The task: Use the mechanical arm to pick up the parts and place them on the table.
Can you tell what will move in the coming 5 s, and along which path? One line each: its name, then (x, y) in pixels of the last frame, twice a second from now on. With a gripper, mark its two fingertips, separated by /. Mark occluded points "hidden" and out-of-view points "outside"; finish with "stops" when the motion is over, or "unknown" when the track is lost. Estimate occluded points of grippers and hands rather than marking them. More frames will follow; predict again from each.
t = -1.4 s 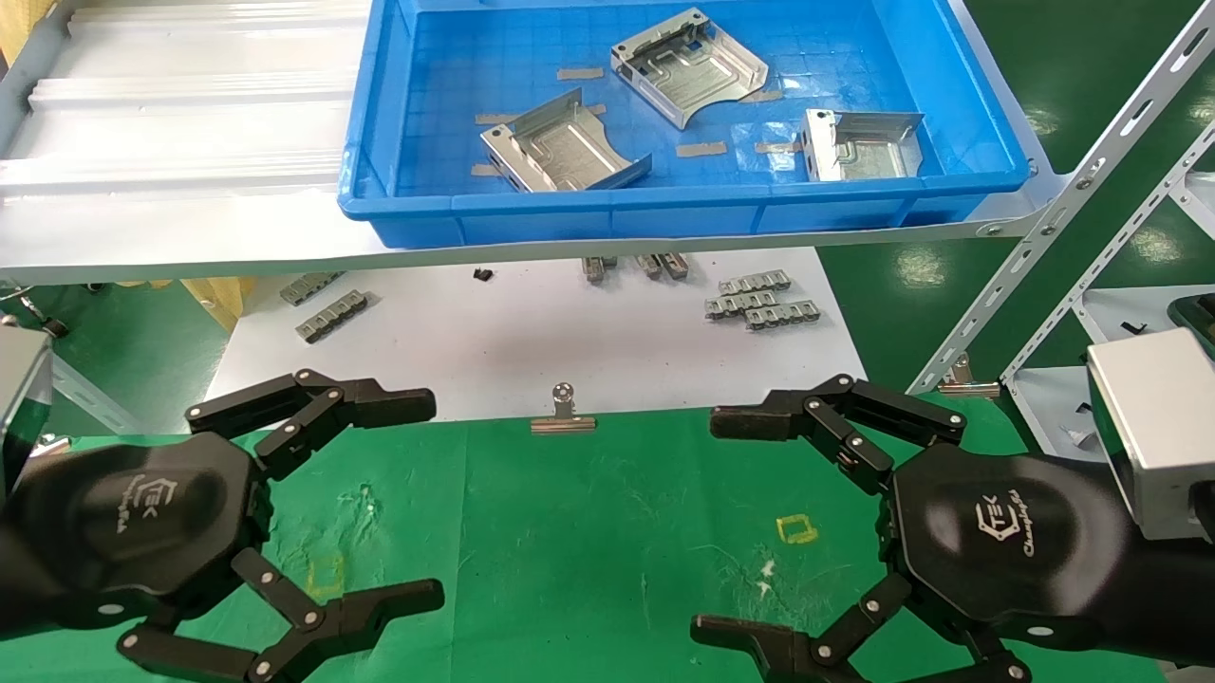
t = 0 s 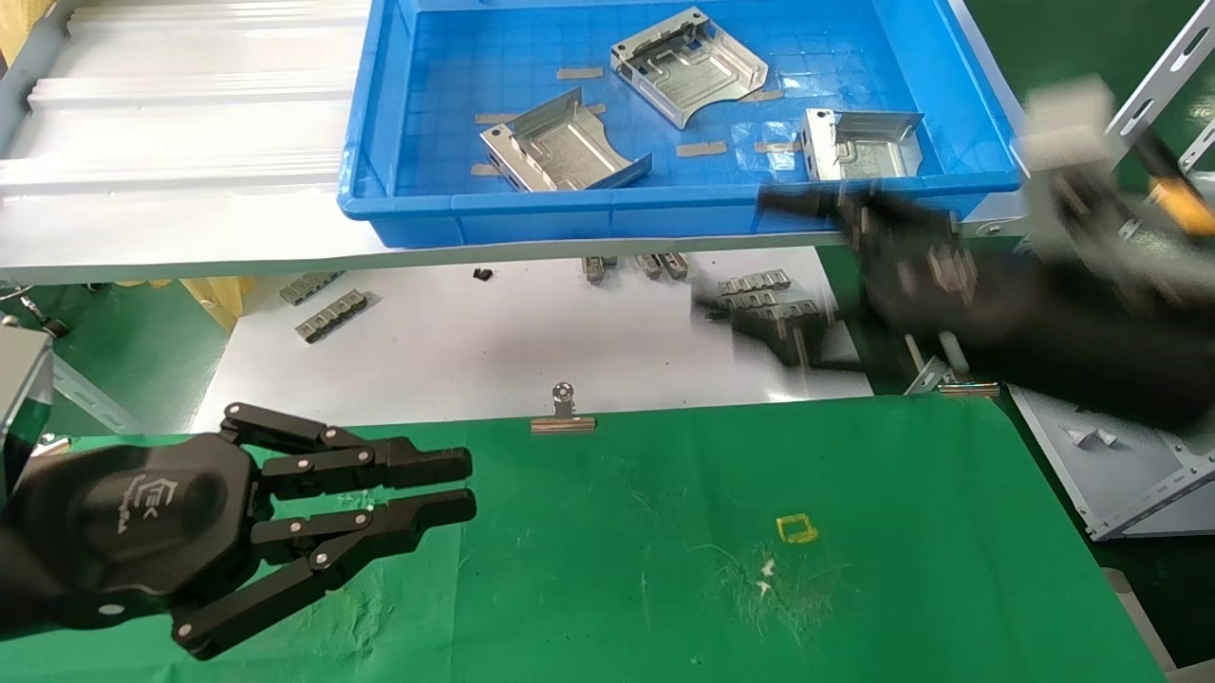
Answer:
silver sheet-metal bracket: (689, 66) (689, 66) (689, 66) (689, 66) (687, 66) (698, 63) hidden (756, 203) (771, 297) (797, 453) (805, 522)
robot's left gripper: (472, 511)/(472, 464) (474, 492)/(474, 482) (474, 491)/(474, 482) (474, 491)/(474, 482) (474, 491)/(474, 482) (474, 491)/(474, 482) (474, 495)/(474, 479) (470, 522)/(469, 455) (453, 563)/(454, 425) (440, 584)/(443, 411) (438, 586)/(441, 410)
robot's right gripper: (694, 304)/(744, 232) (660, 138)/(723, 95) (647, 123)/(708, 84) (634, 117)/(685, 92) (634, 114)/(658, 101) (647, 109)/(653, 105) (661, 60)/(664, 57) (692, 184)/(694, 179) (814, 534)/(813, 528) (850, 632)/(848, 627) (812, 605)/(810, 600)

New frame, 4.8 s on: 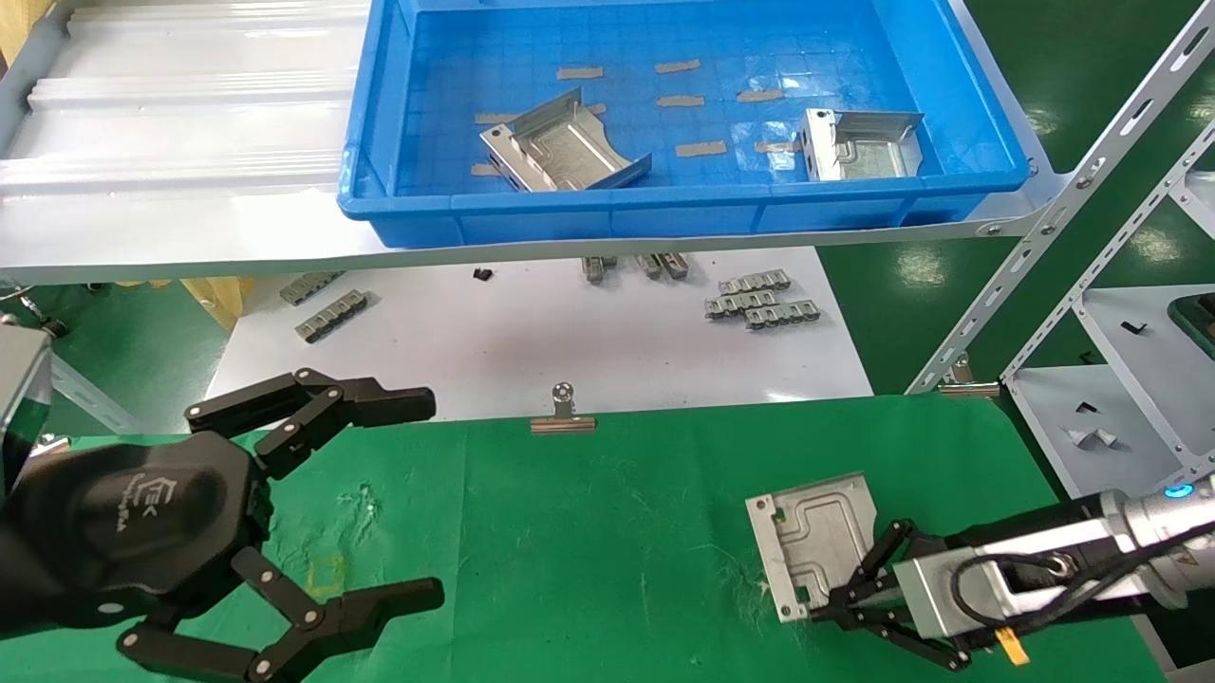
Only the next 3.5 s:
silver sheet-metal bracket: (812, 546) (806, 513) stops
robot's right gripper: (825, 620)/(823, 615) (809, 593)/(807, 589) (805, 578)/(802, 570) (794, 525)/(789, 488) (789, 493)/(790, 422) (770, 511)/(773, 421) (726, 527)/(733, 428) (707, 546)/(716, 432)

